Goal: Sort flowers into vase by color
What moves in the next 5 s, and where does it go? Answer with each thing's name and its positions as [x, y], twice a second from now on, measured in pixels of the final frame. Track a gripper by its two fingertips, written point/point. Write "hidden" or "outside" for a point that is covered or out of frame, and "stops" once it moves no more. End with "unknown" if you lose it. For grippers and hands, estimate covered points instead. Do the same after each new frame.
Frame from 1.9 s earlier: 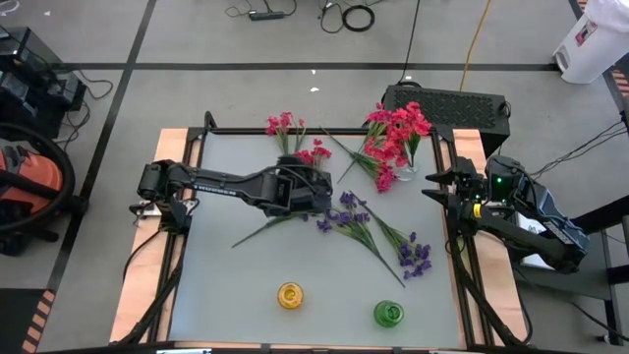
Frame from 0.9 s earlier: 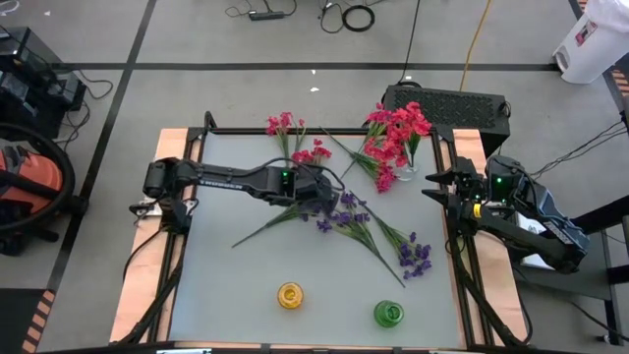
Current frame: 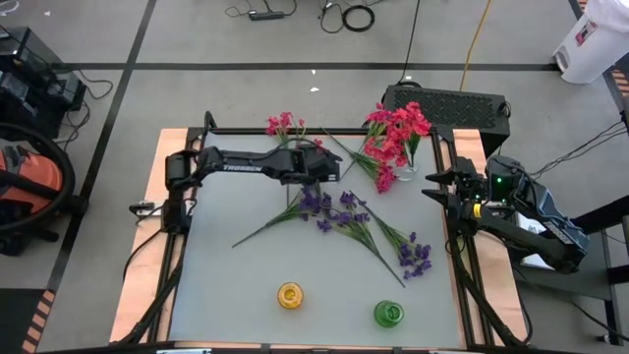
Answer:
robot's left gripper: [314, 172]/[323, 172] [309, 183]/[317, 183] [312, 185]/[321, 185] [313, 182]/[322, 181] [312, 181]/[321, 180] [311, 180]/[320, 179] [312, 183]/[321, 183] [312, 185]/[320, 184] [311, 185]/[320, 184] [315, 185]/[316, 185] [321, 180]/[322, 180]

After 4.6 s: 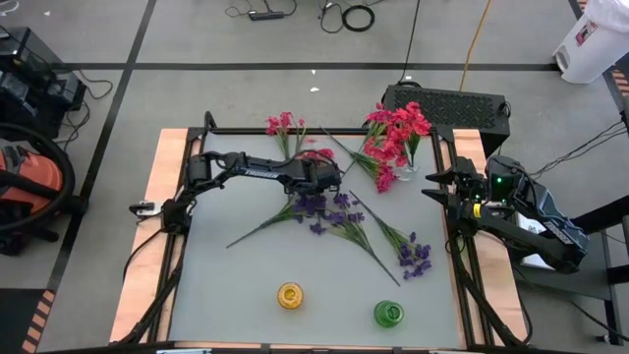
pink flower stem: [313, 170] [316, 160] [319, 150] [318, 153] [313, 171] [316, 190] [329, 195] [366, 197] [392, 187] [397, 183] [399, 186]
robot's left gripper: [316, 185]/[317, 185] [322, 178]/[323, 178] [322, 165]/[323, 165] [318, 167]/[318, 167] [307, 186]/[309, 186] [311, 199]/[312, 200] [319, 201]/[321, 202] [361, 202]/[362, 204] [382, 190]/[383, 192] [394, 202]/[394, 204] [396, 196]/[396, 198]

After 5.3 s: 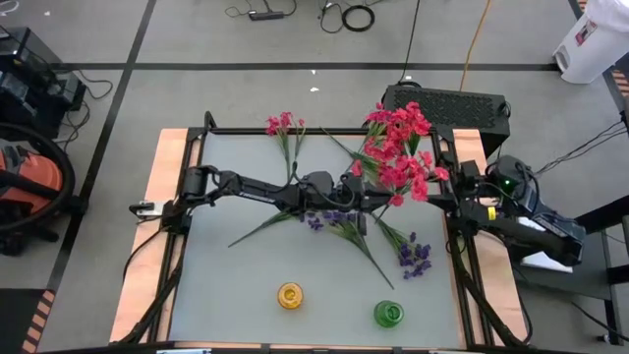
pink flower stem: [397, 181] [397, 180] [398, 182] [398, 182] [399, 184] [400, 186] [399, 184] [400, 182] [435, 184] [452, 154] [444, 142]
robot's left gripper: [396, 195]/[396, 197] [396, 195]/[396, 197] [396, 196]/[396, 198] [396, 196]/[396, 198] [396, 199]/[396, 201] [396, 201]/[396, 203] [396, 200]/[396, 203] [396, 202]/[397, 205] [395, 198]/[396, 207] [377, 176]/[381, 184] [356, 160]/[362, 167]
robot's right gripper: [419, 196]/[414, 180] [408, 198]/[402, 181] [396, 203]/[389, 186] [386, 205]/[380, 189] [389, 203]/[382, 188] [395, 203]/[388, 187] [392, 199]/[389, 193] [392, 196]/[391, 196] [413, 199]/[413, 199] [430, 162]/[430, 162] [425, 145]/[426, 145]

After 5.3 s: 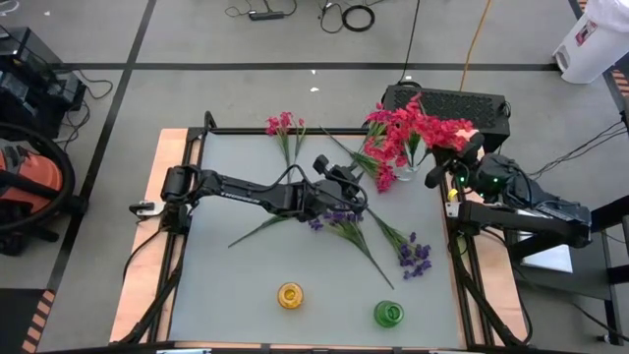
pink flower stem: [439, 135] [438, 135] [433, 137] [431, 139] [428, 141] [425, 144] [424, 148] [430, 152] [433, 156] [427, 157] [421, 157]
robot's right gripper: [427, 142]/[427, 142] [426, 142]/[426, 142] [423, 141]/[423, 141] [422, 144]/[422, 144] [421, 145]/[421, 145] [415, 150]/[418, 147] [413, 152]/[420, 145] [422, 155]/[432, 146] [423, 158]/[432, 149] [421, 159]/[429, 150] [416, 159]/[424, 150]

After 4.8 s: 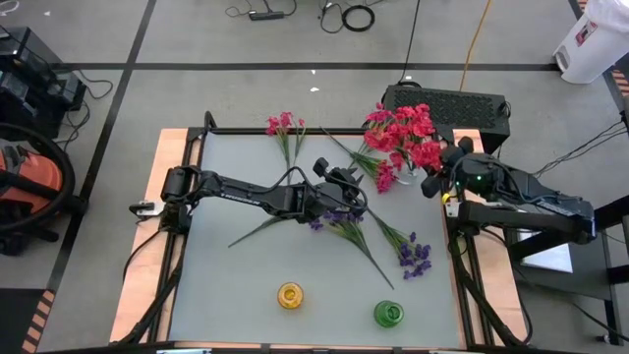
robot's left gripper: [357, 168]/[363, 174] [357, 168]/[363, 174] [357, 168]/[363, 175] [357, 169]/[363, 176] [356, 171]/[361, 178] [345, 188]/[349, 195] [307, 210]/[312, 216] [279, 220]/[285, 226] [276, 211]/[281, 217] stops
robot's right gripper: [416, 160]/[425, 151] [415, 160]/[424, 151] [412, 165]/[426, 151] [413, 173]/[426, 157] [434, 200]/[440, 181] [444, 216]/[447, 197] [442, 215]/[445, 194] stops

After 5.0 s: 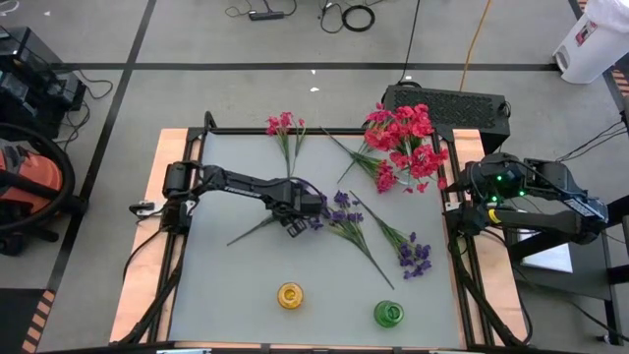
purple flower stem: [289, 211] [289, 211] [284, 213] [284, 215] [281, 213] [287, 212] [302, 214] [312, 218] [305, 224] [290, 233] [255, 244]
robot's left gripper: [279, 209]/[284, 215] [282, 208]/[286, 214] [277, 212]/[281, 217] [278, 216]/[279, 218] [274, 215]/[274, 215] [278, 215]/[278, 215] [292, 217]/[292, 217] [306, 221]/[306, 221] [308, 222]/[308, 222] [291, 237]/[291, 237] [259, 255]/[259, 255]

